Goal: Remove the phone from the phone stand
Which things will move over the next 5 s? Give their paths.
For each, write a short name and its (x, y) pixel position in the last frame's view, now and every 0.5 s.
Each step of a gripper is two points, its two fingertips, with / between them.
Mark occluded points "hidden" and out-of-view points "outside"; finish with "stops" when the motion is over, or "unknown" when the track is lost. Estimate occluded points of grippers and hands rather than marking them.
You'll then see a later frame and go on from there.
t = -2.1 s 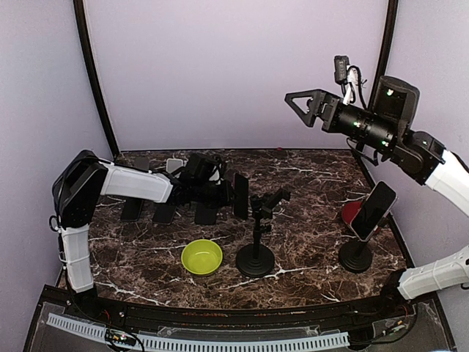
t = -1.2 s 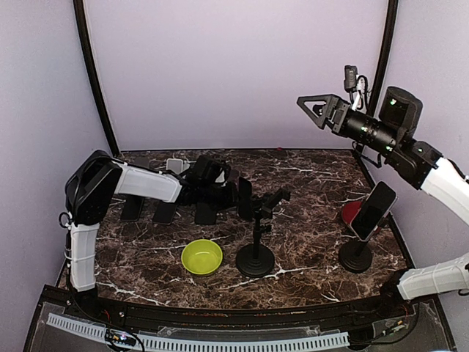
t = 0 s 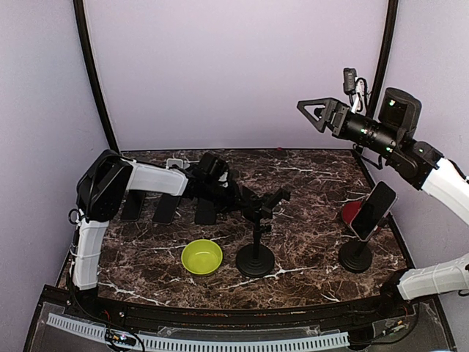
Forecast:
black clamp stand with round base: (259, 235) (259, 235) (259, 235) (259, 235) (259, 235) (259, 235) (259, 235) (259, 235) (260, 235) (264, 229) (266, 223)
robot's left gripper: (245, 206)/(247, 205) (239, 212)/(248, 206) (234, 209)/(252, 199) (222, 192)/(244, 184) (219, 188)/(239, 196) (237, 207)/(243, 226) (255, 197)/(260, 219) (263, 208)/(265, 218) (264, 210)/(264, 218) (267, 197)/(265, 206) (270, 191)/(267, 200)
robot's right gripper: (299, 105)/(315, 111) (299, 105)/(315, 111) (299, 118)/(317, 120) (308, 136)/(324, 129) (312, 146)/(325, 135) (314, 157)/(327, 144) (316, 172)/(327, 157) (317, 176)/(328, 159) (316, 183)/(324, 164) (316, 195)/(318, 174) (294, 220)/(295, 199)

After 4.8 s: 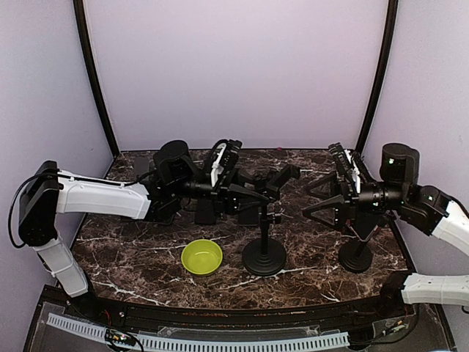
black clamp stand with round base: (267, 224) (265, 221) (263, 218) (263, 217) (260, 217) (259, 218) (259, 217) (260, 216) (261, 216) (266, 213) (271, 199)
robot's left gripper: (270, 191)/(267, 200) (269, 192)/(266, 200) (266, 185)/(263, 193) (265, 183)/(261, 191) (262, 184)/(259, 192) (263, 187)/(260, 194) (264, 186)/(263, 193) (268, 186)/(267, 194) (269, 186)/(268, 194) (270, 176)/(269, 197) (246, 157)/(254, 177)
robot's right gripper: (304, 213)/(304, 192) (283, 218)/(287, 199) (277, 223)/(281, 204) (271, 224)/(274, 208) (285, 212)/(289, 190) (285, 195)/(293, 163) (272, 190)/(285, 163) (264, 186)/(280, 162) (265, 180)/(278, 161) (267, 183)/(280, 164) (267, 167)/(286, 151)

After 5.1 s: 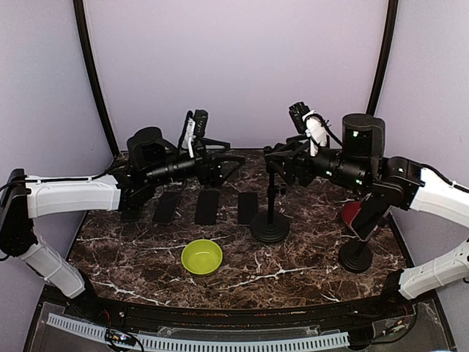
black clamp stand with round base: (272, 196) (263, 165) (249, 157) (253, 150) (249, 148) stops
robot's left gripper: (230, 147)/(244, 161) (196, 130)/(222, 129) (187, 121)/(214, 113) (187, 121)/(214, 112) (187, 122)/(214, 113) (186, 126)/(213, 118) (187, 129)/(213, 121) (186, 147)/(214, 144) (207, 151)/(232, 155) (219, 158)/(243, 166) (223, 158)/(246, 165)
robot's right gripper: (268, 155)/(288, 141) (255, 123)/(278, 115) (237, 120)/(259, 114) (244, 115)/(265, 111) (242, 114)/(262, 110) (239, 113)/(264, 110) (241, 108)/(269, 105) (252, 91)/(281, 90) (270, 86)/(300, 84) (305, 101)/(335, 104) (347, 133)/(376, 139)

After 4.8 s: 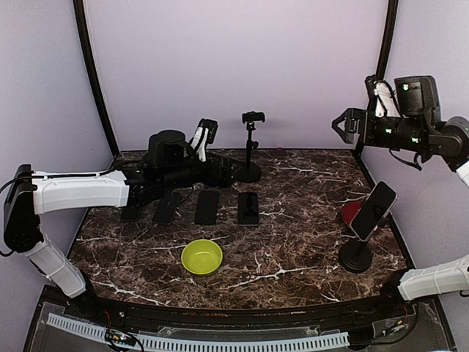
phone with light-edged case: (373, 211) (373, 211) (373, 211) (373, 211) (373, 211) (370, 211) (364, 209) (347, 197) (325, 185) (298, 185) (278, 202)
black phone stand with round base: (361, 241) (361, 241) (361, 241) (361, 241) (361, 241) (360, 242) (354, 241) (336, 231) (314, 219) (292, 217) (276, 231)
robot's left gripper: (222, 159)/(245, 166) (224, 159)/(247, 165) (225, 162)/(247, 168) (225, 162)/(247, 168) (225, 162)/(247, 168) (225, 161)/(247, 167) (225, 161)/(247, 168) (226, 161)/(247, 169) (222, 161)/(244, 172) (216, 163)/(237, 176) (209, 168)/(229, 184)
robot's right gripper: (334, 123)/(364, 128) (361, 153)/(390, 160) (367, 176)/(396, 184) (369, 180)/(390, 190) (373, 190)/(386, 197) (376, 193)/(378, 194) (372, 193)/(375, 194) (358, 176)/(359, 178) (327, 169)/(328, 169) (296, 167)/(297, 166) (270, 187)/(271, 186)

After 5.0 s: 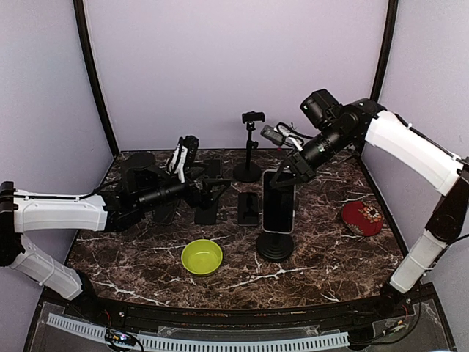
phone with light-edged case: (278, 202) (272, 206) (270, 207) (270, 207) (270, 207) (268, 206) (269, 205) (266, 208) stops
black phone stand with round base: (276, 231) (271, 234) (270, 235) (270, 235) (270, 235) (269, 235) (269, 234) (265, 236) (263, 238) stops
robot's left gripper: (209, 167)/(230, 183) (209, 169)/(229, 186) (211, 165)/(230, 182) (209, 131)/(233, 139) (213, 116)/(238, 120) (219, 131)/(245, 141) (215, 176)/(230, 207) (228, 202)/(233, 234) (238, 208)/(242, 231) (247, 204)/(250, 222) (250, 210)/(252, 219)
robot's right gripper: (273, 185)/(273, 184) (262, 193)/(262, 192) (262, 197)/(267, 189) (272, 190)/(280, 183) (268, 190)/(273, 188) (268, 190)/(269, 189) (267, 191)/(268, 189) (265, 193)/(264, 192) stops

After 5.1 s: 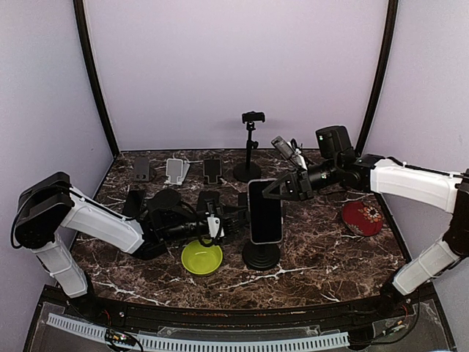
phone with light-edged case: (265, 211) (266, 211) (267, 211) (268, 211) (268, 210) (268, 213) (268, 215) (267, 216) (269, 217) (273, 219) (274, 219)
robot's left gripper: (250, 209)/(252, 219) (252, 211)/(254, 220) (252, 210)/(254, 219) (252, 209)/(254, 219) (252, 209)/(254, 219) (253, 215)/(253, 215) (251, 205)/(255, 226) (247, 206)/(252, 229) (250, 212)/(253, 230) (259, 216)/(261, 233) (262, 218)/(265, 234)
robot's right gripper: (264, 195)/(263, 194) (264, 193)/(268, 189) (262, 188)/(284, 182) (251, 187)/(283, 182) (242, 198)/(280, 193) (250, 199)/(282, 196) (242, 193)/(280, 189) (253, 188)/(289, 186) (252, 189)/(288, 188) (252, 191)/(285, 189) (253, 192)/(283, 190)

